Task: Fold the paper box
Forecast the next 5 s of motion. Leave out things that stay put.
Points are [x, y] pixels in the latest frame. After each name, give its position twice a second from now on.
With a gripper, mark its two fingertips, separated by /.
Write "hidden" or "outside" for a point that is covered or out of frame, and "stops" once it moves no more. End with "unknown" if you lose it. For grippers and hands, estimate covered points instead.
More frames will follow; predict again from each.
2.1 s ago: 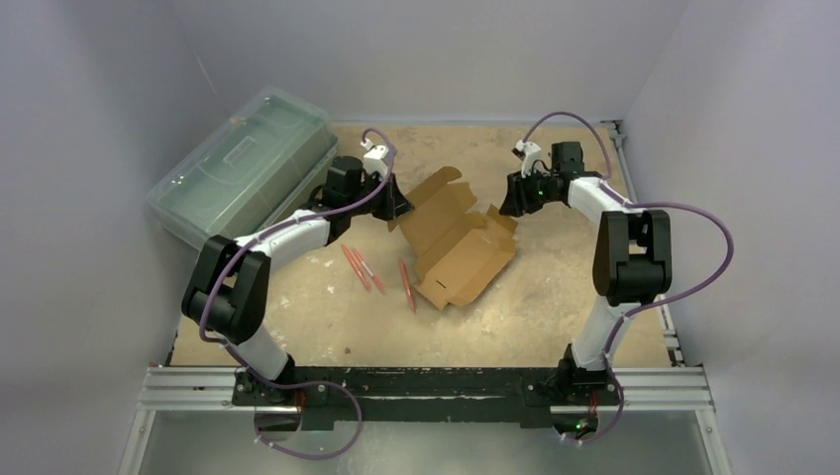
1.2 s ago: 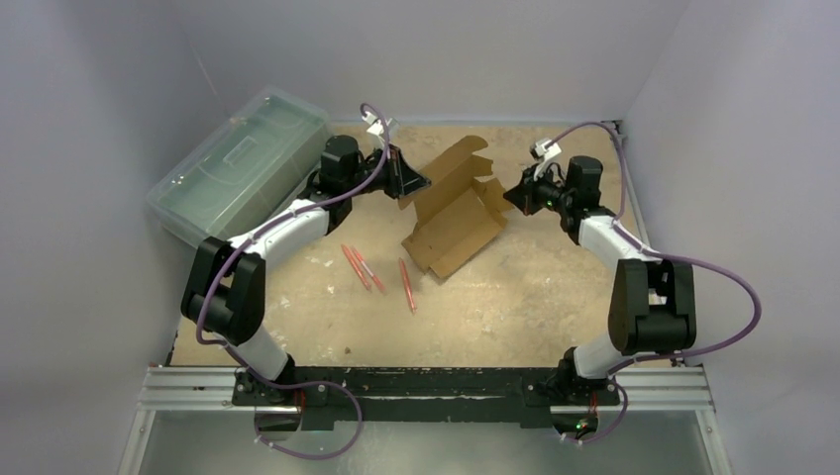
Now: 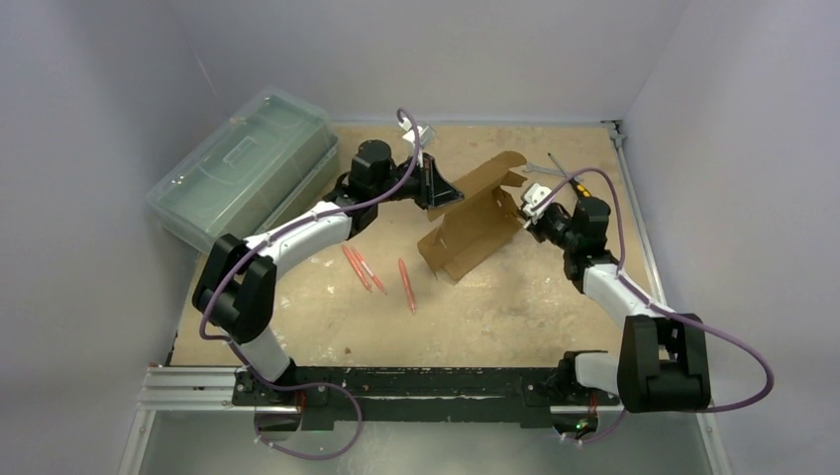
brown cardboard box: [474, 218] [478, 232] [482, 244] [488, 250] [493, 255] [496, 255] [494, 258] [504, 272] [514, 283] [476, 226] [466, 229]
robot's left gripper: [463, 195]/[463, 195] [473, 209]/[474, 210] [479, 227]/[480, 228] [488, 235]/[489, 236] [497, 247]/[498, 247] [499, 249]/[500, 249] [497, 252]/[498, 253] [495, 253]/[496, 254] [485, 247]/[486, 247] [459, 195]/[460, 196] [455, 197]/[456, 199]
robot's right gripper: [517, 210]/[517, 209] [522, 221]/[523, 221] [526, 231]/[527, 229] [533, 238]/[534, 236] [530, 257]/[531, 253] [528, 272]/[529, 266] [529, 272]/[530, 264] [545, 264]/[554, 248] [547, 262]/[556, 242] [544, 238]/[556, 220] [538, 217]/[555, 199]

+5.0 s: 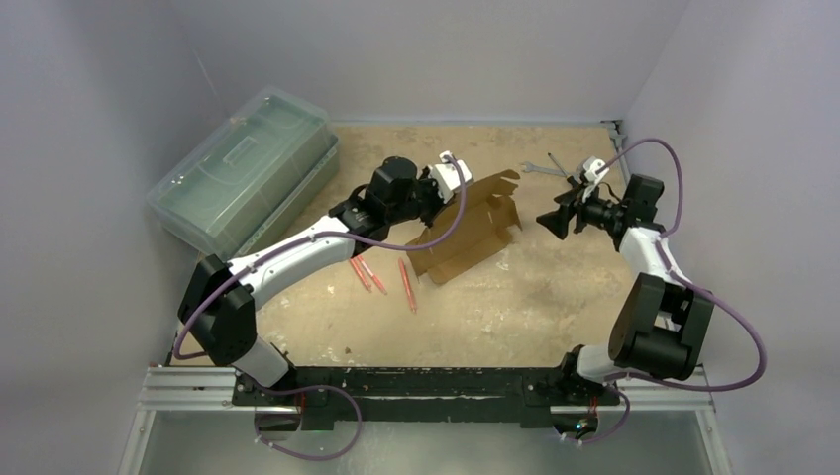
brown cardboard box: [466, 230] [464, 240] [467, 245] [465, 242] [470, 201] [478, 179] [488, 185] [491, 185] [489, 186] [487, 187] [479, 193]
robot's left gripper: [454, 199]/[455, 200] [454, 211]/[455, 213] [458, 214]/[459, 215] [455, 199]/[457, 205] [399, 183]/[428, 205] [450, 241]/[469, 265] [464, 235]/[482, 260] [489, 230]/[504, 257] [512, 233]/[522, 251] [520, 235]/[524, 243] [508, 246]/[509, 247]
robot's right gripper: [536, 218]/[553, 199] [524, 200]/[529, 158] [479, 204]/[476, 173] [474, 202]/[474, 201] [487, 166]/[487, 166] [487, 163]/[487, 163] [501, 166]/[502, 165] stops

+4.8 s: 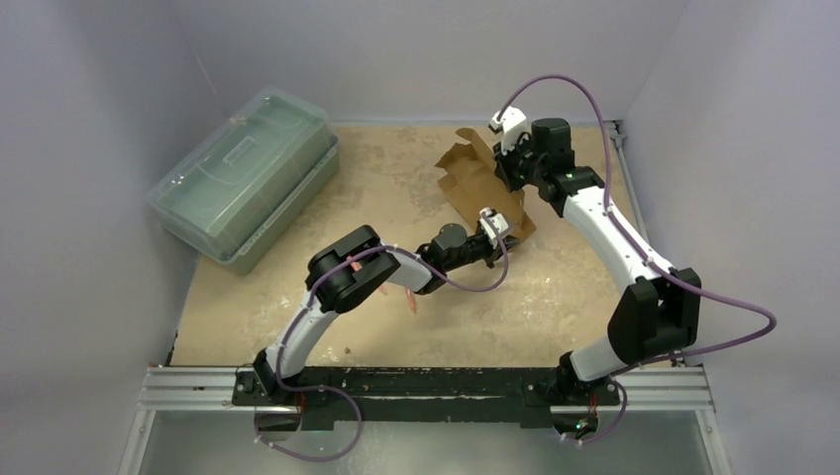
brown cardboard box: [486, 188] [467, 202] [454, 213] [451, 218] [447, 218] [444, 213] [442, 206] [440, 199] [439, 193] [447, 196] [453, 198]
robot's left gripper: [518, 241]/[519, 242] [493, 251]/[493, 252] [486, 255]/[486, 256] [475, 255]/[475, 256] [469, 254]/[470, 255] [459, 245]/[460, 246] [457, 237]/[458, 237] [455, 228]/[456, 228] [455, 221]/[457, 222] [449, 220]/[455, 223] [455, 264]/[470, 277]
robot's right gripper: [496, 171]/[497, 171] [494, 176]/[494, 175] [479, 194]/[479, 193] [473, 200]/[474, 200] [470, 204]/[471, 203] [462, 205]/[463, 204] [454, 199]/[454, 198] [447, 196]/[447, 195] stops

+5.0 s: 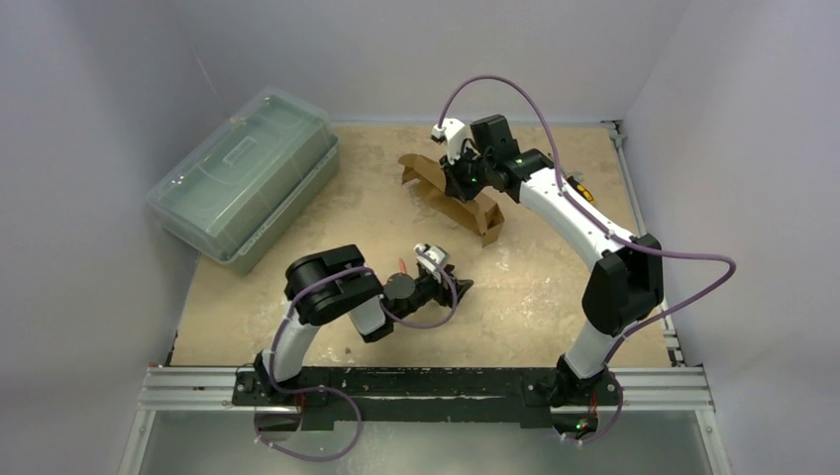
robot's left gripper: [456, 264]/[472, 278] [466, 236]/[488, 250] [477, 229]/[490, 236] [480, 234]/[481, 235] [467, 234]/[468, 235] [463, 224]/[464, 224] [462, 227]/[463, 227] [472, 214]/[473, 215] [480, 217]/[481, 218] [479, 220]/[480, 221] [472, 222]/[478, 227]
robot's right gripper: [448, 192]/[448, 191] [446, 192]/[447, 192] [444, 194]/[445, 193] [445, 194]/[446, 193] [445, 200]/[446, 200] [445, 191]/[446, 190] [444, 195]/[444, 195] [456, 184]/[456, 183] [457, 186]/[457, 186] [463, 183]/[463, 182] [464, 185]/[465, 185]

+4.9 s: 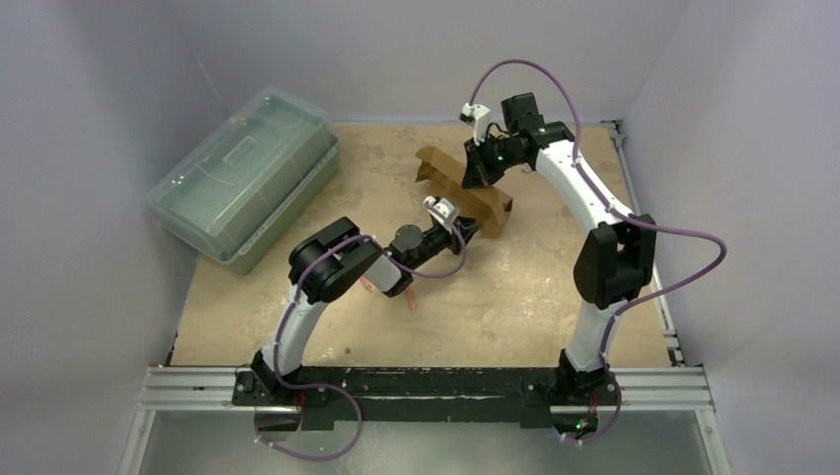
brown cardboard box: [465, 192] [465, 196] [461, 209] [456, 228] [455, 237] stops
robot's left gripper: [477, 220]/[480, 223] [428, 208]/[443, 218] [387, 213]/[406, 218] [368, 215]/[389, 222] [374, 223]/[392, 229] [390, 222]/[400, 225] [403, 212]/[406, 212] [411, 205]/[412, 205] [423, 220]/[424, 220] [418, 226]/[419, 226] [431, 231]/[432, 231]
robot's right gripper: [464, 185]/[464, 185] [466, 192]/[467, 192] [467, 194]/[467, 194] [469, 196]/[469, 196] [474, 209]/[475, 208] stops

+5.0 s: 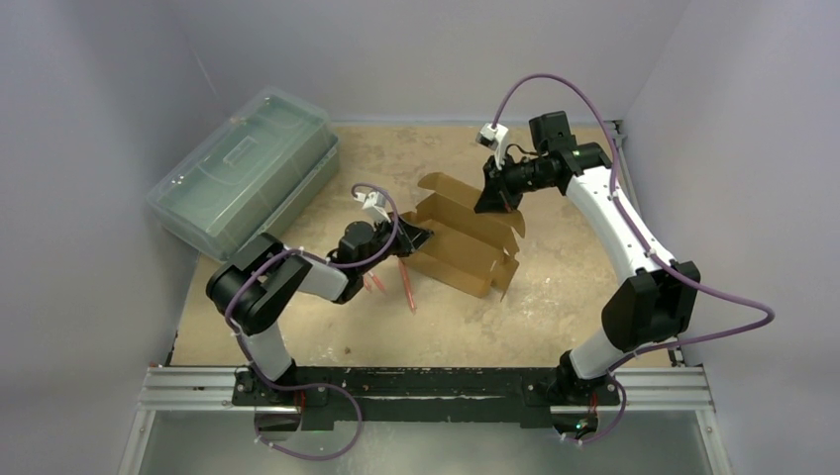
brown cardboard box: [459, 235] [470, 237] [473, 242] [474, 249] [474, 249] [474, 244] [470, 246] stops
robot's left gripper: [431, 231]/[432, 231] [432, 230]/[433, 230] [388, 245]/[402, 247] [388, 242]/[402, 244] [407, 252]/[408, 252] [418, 237]/[419, 237] [416, 246]/[417, 246] [415, 248]/[416, 249] [417, 246]/[418, 247] stops
robot's right gripper: [475, 208]/[476, 208] [486, 205]/[487, 204] [493, 203]/[494, 203] [489, 220]/[489, 219] [490, 217]/[490, 217] [478, 214]/[479, 213] [475, 231]/[475, 230] [475, 229]/[475, 228] [473, 231]/[474, 231] [471, 234]/[471, 233] [463, 239]/[463, 239]

